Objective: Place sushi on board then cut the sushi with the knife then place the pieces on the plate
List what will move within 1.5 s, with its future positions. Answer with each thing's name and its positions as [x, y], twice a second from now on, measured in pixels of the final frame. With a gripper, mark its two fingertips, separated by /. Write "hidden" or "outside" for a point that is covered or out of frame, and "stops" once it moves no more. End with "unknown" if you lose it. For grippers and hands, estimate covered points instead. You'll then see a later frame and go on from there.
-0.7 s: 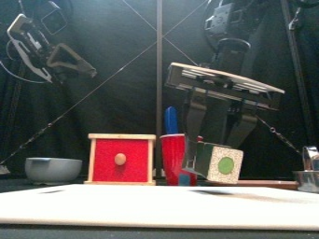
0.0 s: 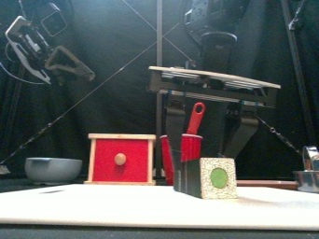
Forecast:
robot's right gripper: [166, 149]/[210, 156] [176, 87]/[208, 98] [196, 68]/[207, 73] [190, 99]/[190, 97]

